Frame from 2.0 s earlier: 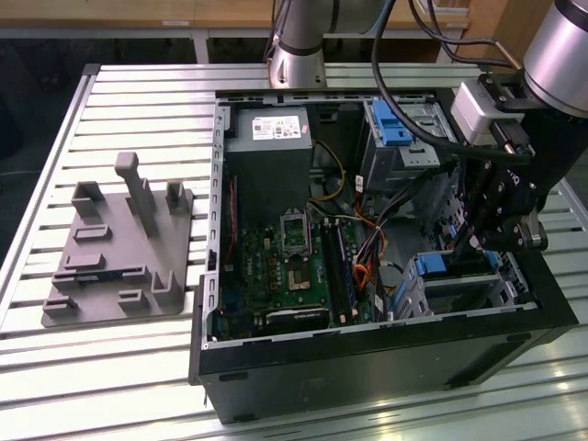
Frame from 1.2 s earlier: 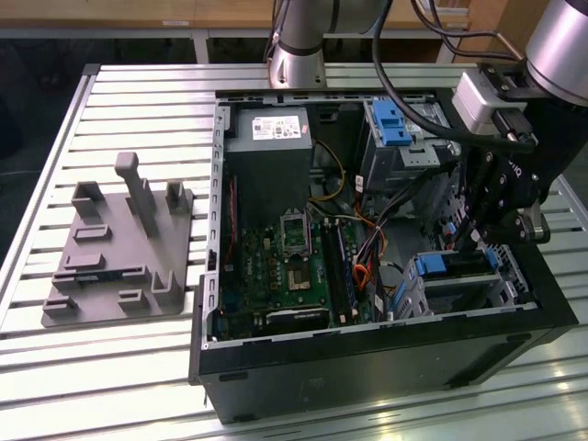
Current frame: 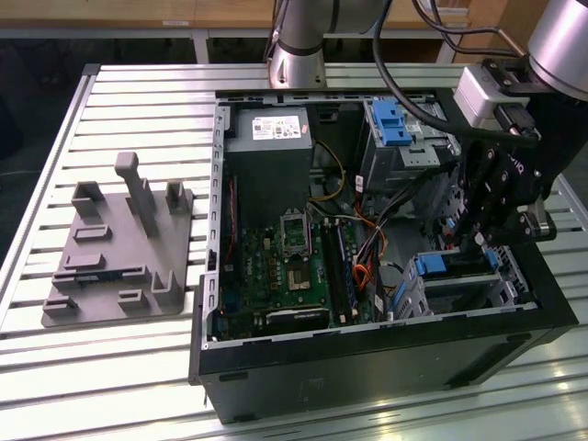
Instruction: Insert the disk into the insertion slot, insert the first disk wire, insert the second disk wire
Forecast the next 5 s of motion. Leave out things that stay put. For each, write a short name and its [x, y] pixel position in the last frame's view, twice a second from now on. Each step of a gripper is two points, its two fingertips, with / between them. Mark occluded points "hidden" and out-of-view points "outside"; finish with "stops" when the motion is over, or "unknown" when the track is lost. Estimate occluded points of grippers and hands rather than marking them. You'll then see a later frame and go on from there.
gripper: [464, 212]/[473, 223] [465, 211]/[473, 222] [466, 208]/[474, 219] [467, 206]/[475, 217] [463, 203]/[471, 214] [457, 195]/[465, 206] [453, 190]/[461, 201] [454, 194]/[462, 204] [453, 197]/[461, 207] [447, 199]/[455, 209] [446, 200]/[454, 210]

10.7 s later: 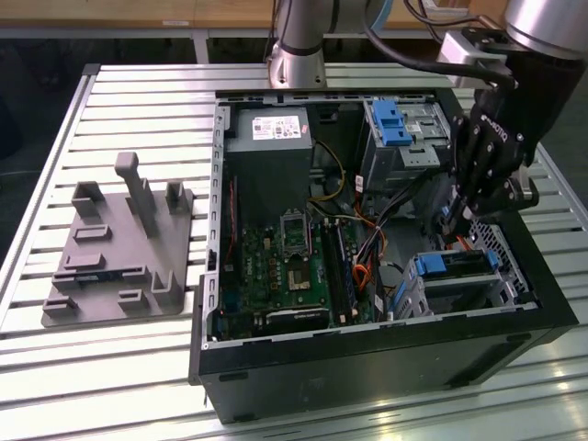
disk cable with blue connector: [439, 227] [440, 228] [441, 228] [442, 229] [444, 232] [445, 233] stops
gripper: [457, 207]/[459, 209] [458, 207]/[460, 209] [459, 207]/[461, 210] [461, 210]/[463, 212] [464, 213]/[466, 216] [467, 216]/[469, 219] stops

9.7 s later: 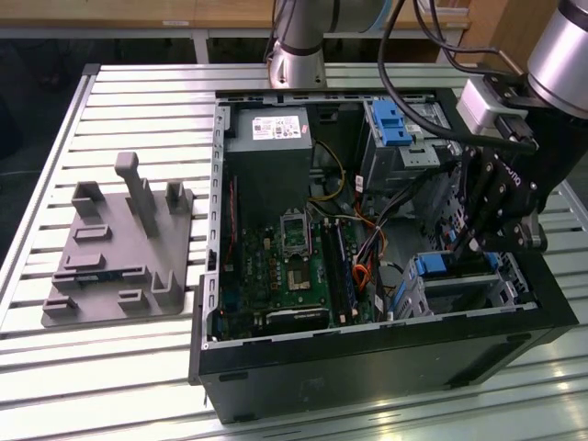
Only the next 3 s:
gripper: [466, 228]/[468, 230] [466, 229]/[468, 231] [464, 225]/[470, 233] [468, 215]/[476, 226] [470, 205]/[479, 216] [470, 204]/[478, 215] [473, 209]/[475, 211]

